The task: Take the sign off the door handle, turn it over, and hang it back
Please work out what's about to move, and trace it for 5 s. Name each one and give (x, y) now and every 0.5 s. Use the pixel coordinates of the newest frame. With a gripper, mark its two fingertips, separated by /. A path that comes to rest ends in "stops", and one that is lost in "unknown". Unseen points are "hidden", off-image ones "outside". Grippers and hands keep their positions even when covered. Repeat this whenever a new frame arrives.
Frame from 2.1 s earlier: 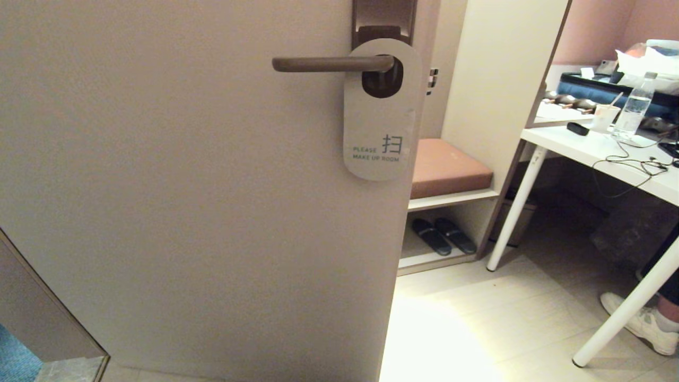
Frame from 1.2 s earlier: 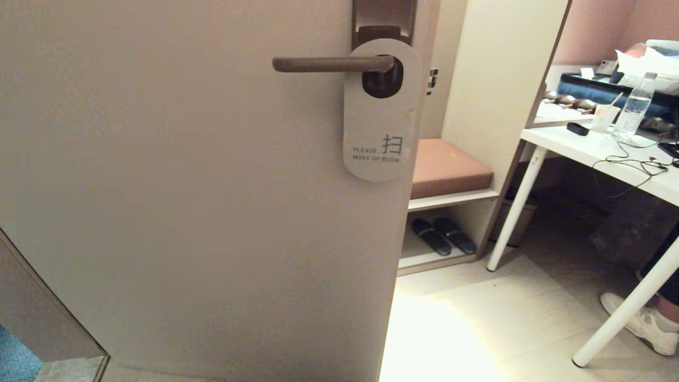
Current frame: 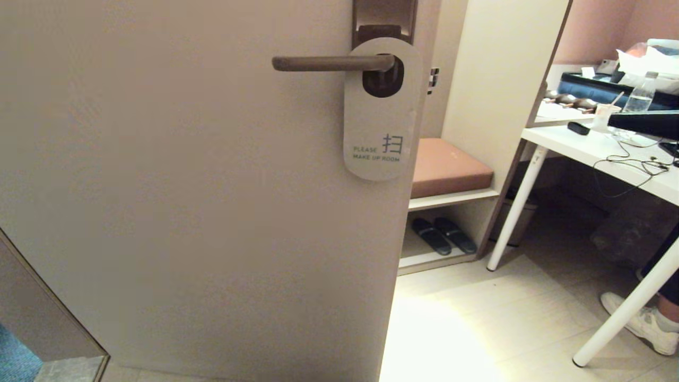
robot's right gripper: (608, 114)/(608, 113) (538, 115)/(538, 115) (470, 133)/(470, 132) (445, 153)/(445, 142) (429, 165)/(429, 138) (410, 166)/(411, 132) (397, 168)/(399, 131) (387, 164)/(390, 128) (381, 158)/(385, 124) (376, 158)/(381, 125) (371, 153)/(376, 120)

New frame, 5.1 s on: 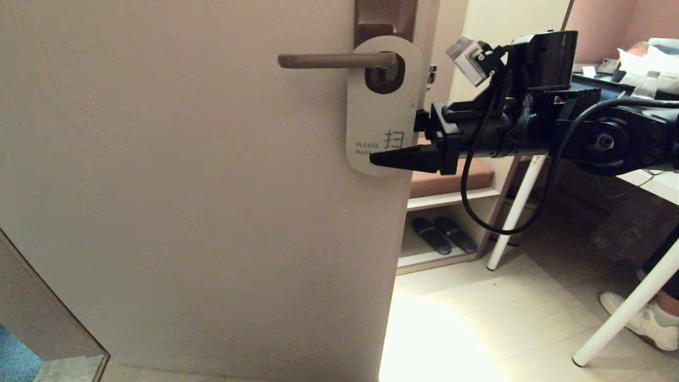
white door hanger sign: (384, 106) (384, 106) (383, 108) (384, 109) (386, 109) (383, 104) (383, 103) (384, 99) (381, 93) (375, 91) (377, 89)
robot's right gripper: (370, 154)/(376, 120) (367, 155)/(373, 122) (370, 141)/(371, 135) (371, 139)/(371, 138) (373, 139)/(373, 138) (371, 133)/(371, 132) (369, 131)/(369, 130) (370, 130)/(371, 129) (365, 118)/(366, 117) (355, 119)/(356, 118) (359, 112)/(360, 112)

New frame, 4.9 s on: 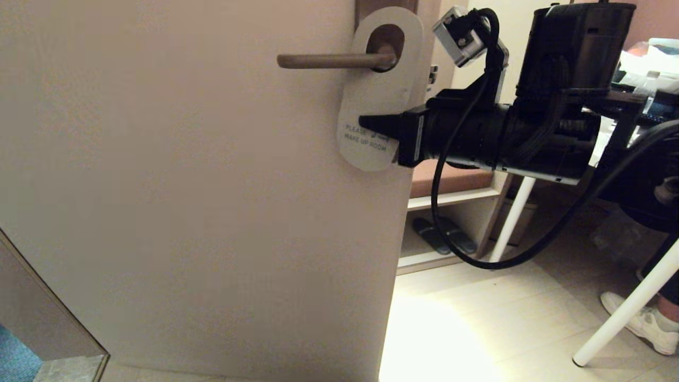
white door hanger sign: (379, 89) (368, 90) (356, 89) (350, 88) (350, 93) (341, 97) (331, 100) (320, 98) (311, 95) (304, 99) (296, 103)
robot's right gripper: (359, 115)/(360, 115) (352, 110)/(353, 110) (345, 105)/(347, 105) (340, 104)/(342, 104) (341, 106)/(343, 105) (335, 116)/(337, 116) (326, 114)/(327, 113) (315, 111)/(317, 110) (302, 112)/(304, 111) (288, 109)/(290, 109) (284, 111)/(286, 111)

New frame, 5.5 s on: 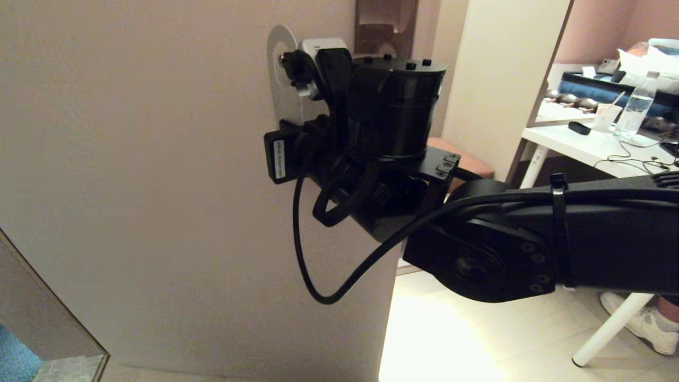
white door hanger sign: (290, 106) (276, 101) (272, 100) (282, 107) (299, 115) (310, 126) (316, 141) (329, 156) (342, 174) (343, 188) (334, 188)
robot's left gripper: outside outside outside outside outside outside outside outside outside outside (30, 369)/(31, 371)
robot's right gripper: (279, 119)/(281, 119) (268, 124)/(270, 123) (253, 116)/(255, 115) (276, 133)/(278, 132) (290, 159)/(292, 158) (293, 153)/(295, 152) (302, 186)/(304, 184) (307, 199)/(309, 197) (337, 216)/(338, 215) (334, 230)/(335, 228) (334, 229)/(335, 227)

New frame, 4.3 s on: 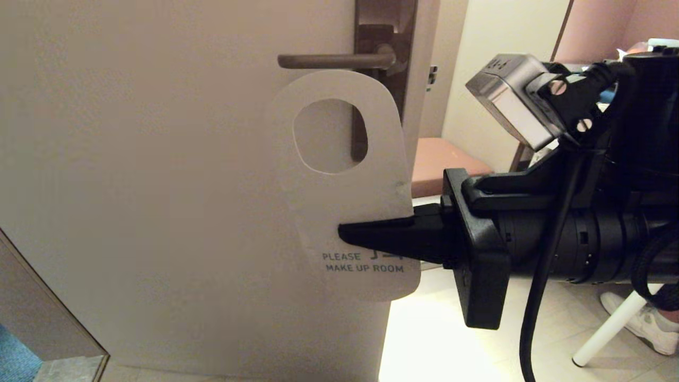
white door hanger sign: (346, 186) (340, 191) (327, 183) (314, 174) (292, 178) (280, 174) (259, 140) (242, 147) (223, 165) (212, 174) (200, 183)
robot's left gripper: outside (2, 373)/(3, 374) (55, 345)/(55, 347) (98, 299)/(98, 301) (151, 258)/(153, 289) (193, 263)/(199, 320) (210, 243)/(223, 296) (222, 246)/(236, 305) (229, 247)/(244, 310) (235, 252)/(250, 318) (241, 248)/(258, 315)
robot's right gripper: (336, 225)/(337, 223) (334, 234)/(334, 232) (332, 228)/(333, 226) (309, 218)/(310, 216) (287, 214)/(288, 213) (279, 219)/(280, 217) (248, 175)/(249, 174) (234, 191)/(236, 190) (220, 207)/(222, 205) (213, 209)/(214, 208) (195, 229)/(197, 227)

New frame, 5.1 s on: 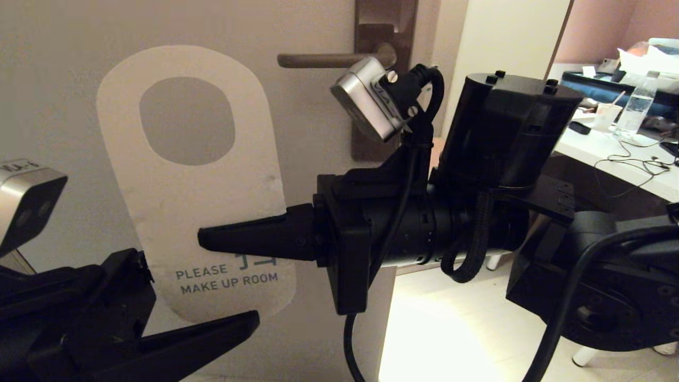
white door hanger sign: (198, 185) (191, 188) (189, 191) (175, 202) (171, 207) (168, 209) (164, 211) (157, 217) (131, 234) (100, 227) (80, 222)
robot's left gripper: (241, 248)/(258, 315) (243, 249)/(259, 318) (247, 253)/(263, 328) (247, 252)/(263, 328) (251, 264)/(259, 313) (254, 284)/(254, 287) (253, 285)/(253, 287) (250, 291)/(250, 294) (227, 306)/(227, 308) (195, 296)/(195, 298) (178, 287)/(178, 290)
robot's right gripper: (192, 233)/(193, 231) (185, 238)/(186, 236) (179, 242)/(181, 240) (167, 256)/(169, 254) (167, 258)/(169, 255) (169, 258)/(170, 255) (156, 275)/(183, 242) (187, 269)/(230, 212) (245, 268)/(283, 209) (336, 250)/(348, 214) (451, 204)/(452, 203)

